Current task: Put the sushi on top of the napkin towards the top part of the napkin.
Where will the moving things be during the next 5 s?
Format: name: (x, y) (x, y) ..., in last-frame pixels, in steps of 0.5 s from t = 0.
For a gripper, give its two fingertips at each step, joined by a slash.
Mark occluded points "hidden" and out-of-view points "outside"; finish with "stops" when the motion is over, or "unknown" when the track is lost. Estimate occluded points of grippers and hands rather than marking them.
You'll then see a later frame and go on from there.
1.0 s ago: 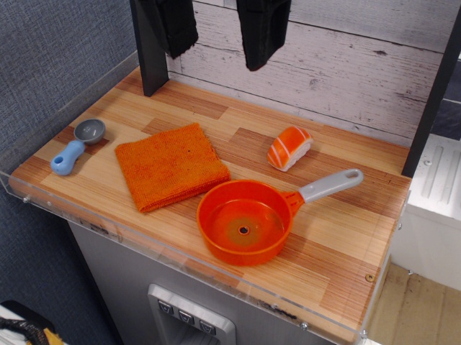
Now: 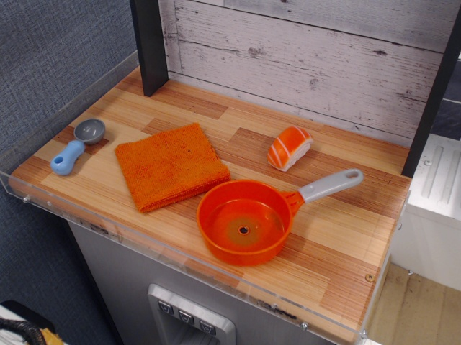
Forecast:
orange and white salmon sushi: (290, 148) (290, 148) (290, 148) (290, 148) (290, 148) (291, 148) (296, 149) (303, 146) (316, 142) (322, 63) (238, 24)
black robot gripper: outside (279, 32)/(341, 40) (303, 86)/(357, 96) (289, 110)/(337, 121) (261, 126)/(307, 134) (263, 156)/(307, 164) (276, 162)/(318, 172) (286, 158)/(319, 166) (300, 152)/(334, 161) (304, 76)/(343, 83) (218, 39)/(262, 44)

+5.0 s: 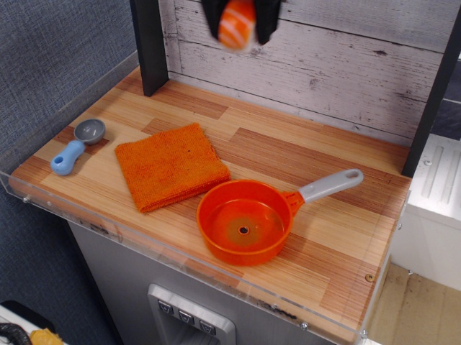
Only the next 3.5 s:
orange and white salmon sushi: (238, 24) (182, 43) (171, 85) (188, 111) (202, 126) (207, 126) (212, 126) (212, 126)
black robot gripper: (218, 39)/(262, 44) (164, 61)/(205, 61) (156, 101)/(192, 101) (172, 126)/(207, 126) (185, 142)/(222, 141) (189, 125)/(232, 125) (202, 40)/(252, 44) (205, 11)/(258, 16)

